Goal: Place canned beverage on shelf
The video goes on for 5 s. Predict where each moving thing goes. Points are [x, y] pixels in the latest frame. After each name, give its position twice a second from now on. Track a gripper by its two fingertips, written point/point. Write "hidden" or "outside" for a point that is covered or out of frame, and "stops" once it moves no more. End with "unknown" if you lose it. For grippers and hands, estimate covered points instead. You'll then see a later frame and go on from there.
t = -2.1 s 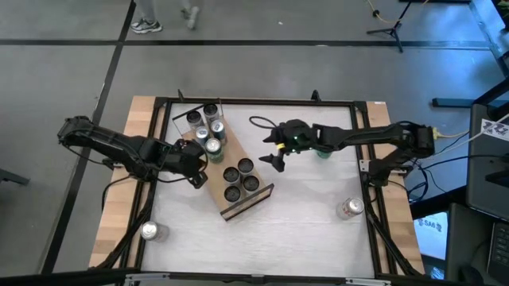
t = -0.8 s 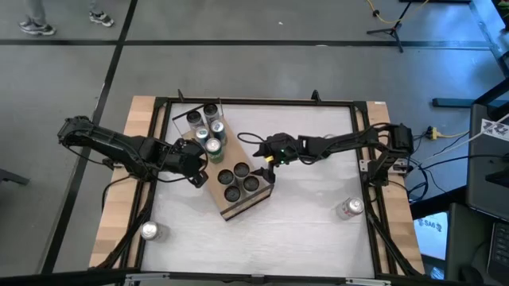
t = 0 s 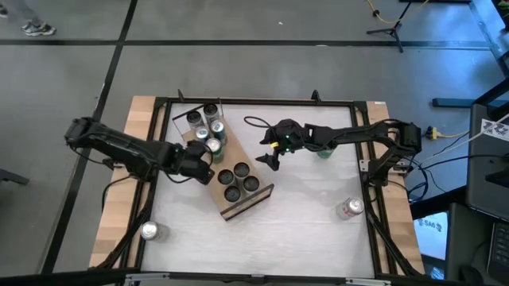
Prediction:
green soda can: [327, 147] [327, 147] [327, 147] [327, 147] [327, 147] [327, 147] [327, 147] [327, 147] [327, 147] [326, 147] [316, 145]
robot's right gripper: [256, 160]/[260, 145] [256, 160]/[260, 145] [260, 155]/[264, 140] [274, 147]/[278, 131] [306, 152]/[311, 135] [325, 151]/[332, 136] [328, 150]/[333, 134] [328, 151]/[332, 134] [328, 152]/[331, 137] [328, 152]/[330, 139] [324, 152]/[326, 139]

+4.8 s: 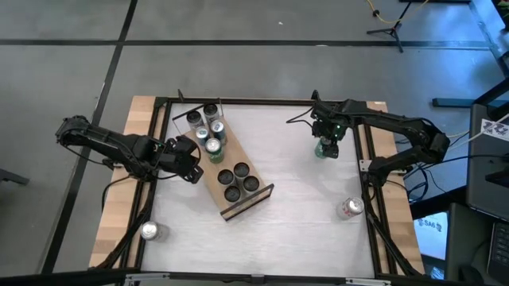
green soda can: [324, 147] [303, 143] [281, 140] [259, 136] [248, 141] [242, 148] [242, 152] [241, 156] [239, 156] [235, 155] [235, 155]
robot's right gripper: [326, 152]/[328, 139] [309, 149]/[311, 135] [281, 147]/[280, 132] [264, 141]/[262, 126] [253, 145]/[250, 131] [249, 152]/[244, 137] [248, 156]/[243, 141] [247, 160]/[242, 146] [246, 160]/[241, 145] [244, 159]/[239, 144] [240, 158]/[235, 143]

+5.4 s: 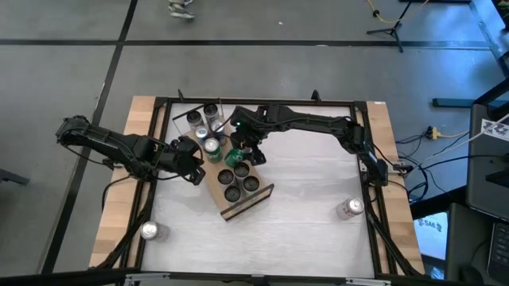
green soda can: [236, 156] [240, 157] [240, 157] [258, 151] [273, 139] [272, 124] [273, 114] stops
robot's right gripper: [243, 159]/[238, 144] [247, 161]/[242, 146] [248, 161]/[242, 146] [247, 161]/[241, 145] [254, 152]/[250, 135] [271, 126]/[269, 111] [281, 111]/[284, 98] [281, 103]/[288, 90] [282, 107]/[289, 95] [280, 109]/[286, 97] [282, 115]/[287, 103]

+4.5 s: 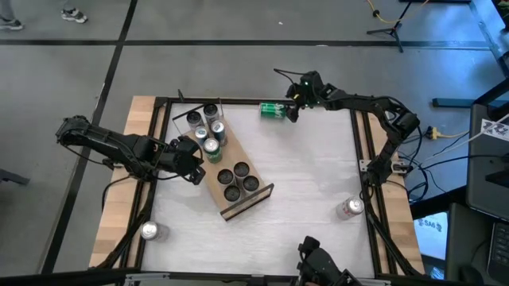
green soda can: [273, 111] [273, 112] [274, 113] [274, 113] [271, 115] [269, 118] [268, 119] [279, 119] [293, 131] [294, 144] [291, 153]
robot's right gripper: [280, 109]/[286, 97] [282, 115]/[287, 103] [281, 119]/[286, 107] [281, 121]/[285, 109] [279, 122]/[283, 110] [277, 128]/[279, 115] [277, 127]/[279, 119] [290, 126]/[292, 118] [308, 133]/[308, 123] [311, 149]/[311, 139] [308, 156]/[309, 146]

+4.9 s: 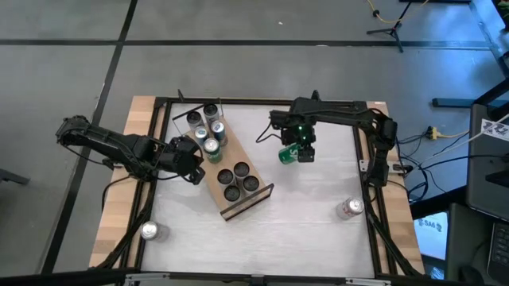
green soda can: [291, 153] [290, 152] [288, 150] [279, 142] [263, 130] [262, 130] [262, 130] [261, 130] [260, 129] stops
robot's left gripper: [204, 160]/[204, 160] [210, 151]/[210, 151] [223, 144]/[223, 144] [227, 135]/[228, 137] [228, 126]/[231, 133] [235, 120]/[240, 130] [231, 113]/[237, 121] [231, 112]/[239, 125] [232, 110]/[242, 126] [246, 112]/[252, 130] [245, 110]/[251, 129]
robot's right gripper: [309, 157]/[309, 146] [310, 153]/[310, 142] [309, 153]/[309, 142] [295, 149]/[295, 137] [281, 137]/[281, 126] [279, 137]/[280, 125] [279, 137]/[280, 125] [279, 137]/[280, 125] [277, 136]/[277, 124] [276, 136]/[276, 125] [273, 135]/[273, 123]

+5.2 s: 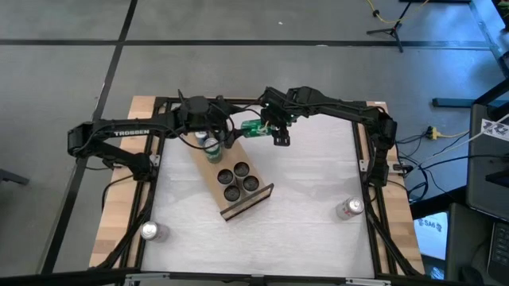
green soda can: [256, 129] [254, 126] [254, 129] [256, 136] [262, 149] [268, 146] [265, 148] [263, 149] [260, 150] [256, 152] [255, 152]
robot's left gripper: [246, 110]/[251, 129] [246, 114]/[252, 133] [246, 112]/[251, 131] [248, 116]/[253, 135] [250, 118]/[254, 137] [250, 118]/[254, 137] [239, 117]/[244, 137] [229, 114]/[235, 134] [211, 108]/[219, 127] [201, 106]/[208, 126] [200, 108]/[208, 127]
robot's right gripper: [273, 135]/[273, 123] [272, 132]/[272, 120] [270, 127]/[270, 114] [268, 135]/[268, 123] [278, 132]/[278, 122] [272, 129]/[272, 119] [272, 128]/[272, 115] [277, 129]/[280, 112] [270, 130]/[275, 117] [265, 125]/[271, 112] [264, 123]/[272, 112]

